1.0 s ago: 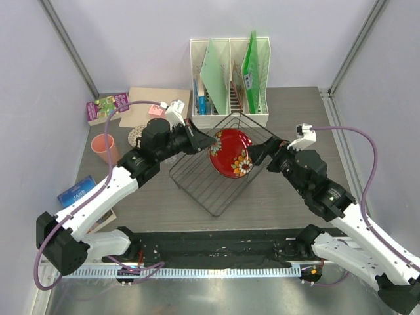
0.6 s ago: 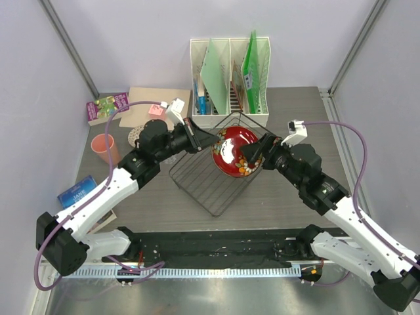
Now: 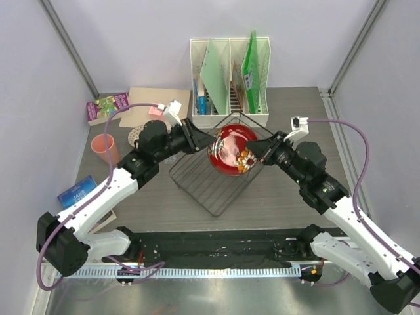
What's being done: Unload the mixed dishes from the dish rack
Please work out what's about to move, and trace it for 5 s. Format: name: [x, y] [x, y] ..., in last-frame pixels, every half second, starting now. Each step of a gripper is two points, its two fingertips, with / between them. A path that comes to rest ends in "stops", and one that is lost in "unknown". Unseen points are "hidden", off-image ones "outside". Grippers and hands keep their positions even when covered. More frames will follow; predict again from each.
red floral plate: [234, 150] [265, 133] [292, 130] [301, 134] [298, 128] [297, 131] stops
robot's left gripper: [213, 138]/[216, 138] [175, 125]/[190, 117] [164, 144]/[179, 136] [164, 151]/[179, 143] [167, 156]/[182, 146] [169, 157]/[185, 148] [186, 148]/[205, 144] [209, 140]/[228, 147] [215, 141]/[230, 150] [221, 148]/[227, 151] [225, 142]/[225, 142]
robot's right gripper: [248, 143]/[249, 143] [275, 135]/[276, 136] [313, 121]/[314, 123] [312, 138]/[313, 140] [308, 132]/[310, 137] [305, 136]/[310, 152] [284, 134]/[289, 149] [274, 140]/[282, 149] [271, 148]/[279, 158] [271, 150]/[279, 159] [270, 152]/[279, 161]

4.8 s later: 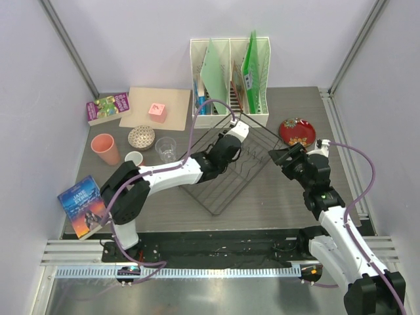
clear glass plate: [236, 149] [236, 149] [238, 138] [238, 138] [238, 140] [240, 145] [274, 134] [289, 130] [293, 131] stops
robot's left gripper: [223, 143]/[227, 145] [225, 140]/[226, 141] [227, 137]/[228, 138] [215, 124]/[216, 124] [227, 142]/[228, 142] [223, 146]/[227, 145] [152, 131]/[171, 122] [144, 157]/[163, 149] [145, 165]/[164, 157] [148, 168]/[167, 160] [150, 168]/[169, 160]
robot's right gripper: [270, 152]/[279, 161] [270, 152]/[279, 161] [269, 149]/[278, 158] [264, 141]/[272, 146] [256, 134]/[261, 138] [248, 143]/[249, 143] [284, 130]/[285, 132] [311, 130]/[311, 132] [309, 128]/[310, 130] [304, 134]/[306, 139] [311, 132]/[317, 142]

